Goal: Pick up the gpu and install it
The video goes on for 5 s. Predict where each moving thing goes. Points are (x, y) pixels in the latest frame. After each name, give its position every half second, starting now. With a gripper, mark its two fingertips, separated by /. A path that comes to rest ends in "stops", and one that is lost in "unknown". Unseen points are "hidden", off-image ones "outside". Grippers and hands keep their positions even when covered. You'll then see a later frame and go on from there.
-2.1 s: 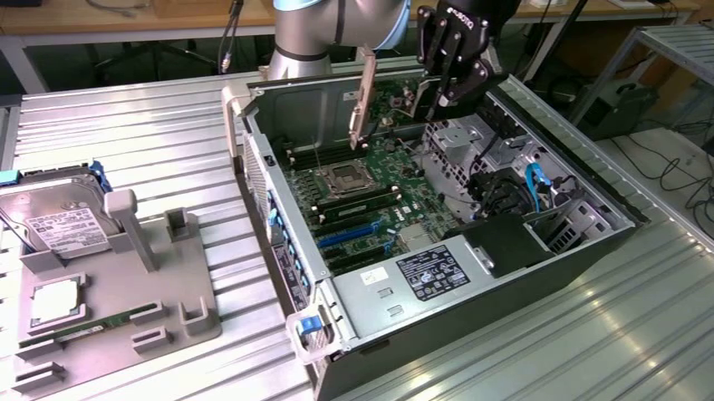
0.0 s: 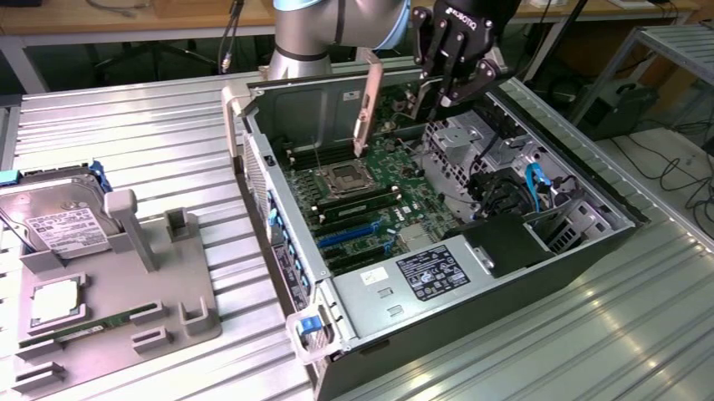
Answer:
green graphics card with metal bracket: (419, 102) (419, 103) (419, 105) (418, 107) (417, 108) (417, 109) (417, 110) (416, 113) (413, 118) (411, 123) (410, 126)
gripper: (426, 108)/(435, 117) (426, 108)/(435, 118) (424, 110)/(434, 119) (423, 114)/(432, 123) (423, 115)/(432, 124) (422, 115)/(431, 125) (422, 117)/(431, 127) (421, 119)/(430, 129) (418, 125)/(427, 135) (417, 130)/(425, 139) (416, 134)/(424, 143)

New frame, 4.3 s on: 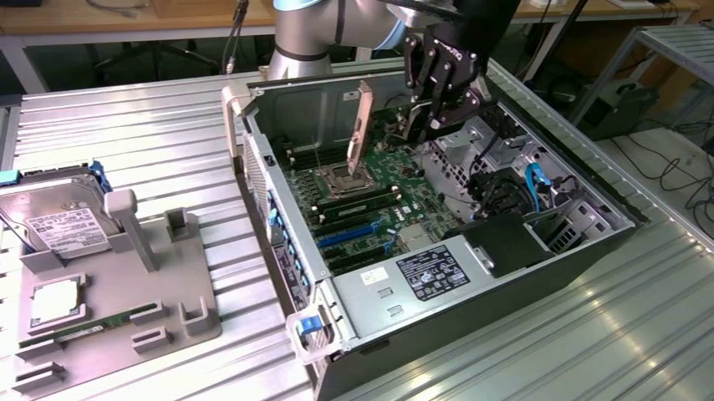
green graphics card with metal bracket: (412, 121) (410, 125) (409, 128) (409, 130) (408, 133) (407, 135) (406, 140) (405, 146) (403, 154) (397, 172) (390, 190)
gripper: (417, 129)/(425, 138) (416, 132)/(425, 142) (415, 136)/(424, 145) (414, 139)/(423, 148) (414, 141)/(422, 151) (413, 144)/(421, 154) (413, 147)/(421, 156) (412, 151)/(419, 160) (409, 159)/(417, 168) (406, 174)/(414, 183) (398, 196)/(404, 206)

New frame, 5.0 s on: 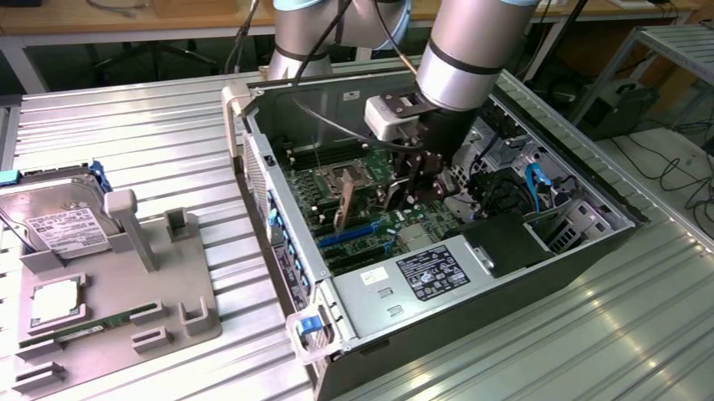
green graphics card with metal bracket: (390, 190) (377, 195) (370, 198) (367, 198) (365, 199) (359, 203) (354, 205) (350, 207) (348, 209) stops
gripper: (398, 196)/(404, 206) (391, 202)/(396, 211) (381, 205)/(386, 215) (379, 206)/(384, 216) (377, 207)/(382, 217) (372, 209)/(377, 219) (366, 212)/(371, 221) (363, 213)/(368, 223) (362, 214)/(366, 224) stops

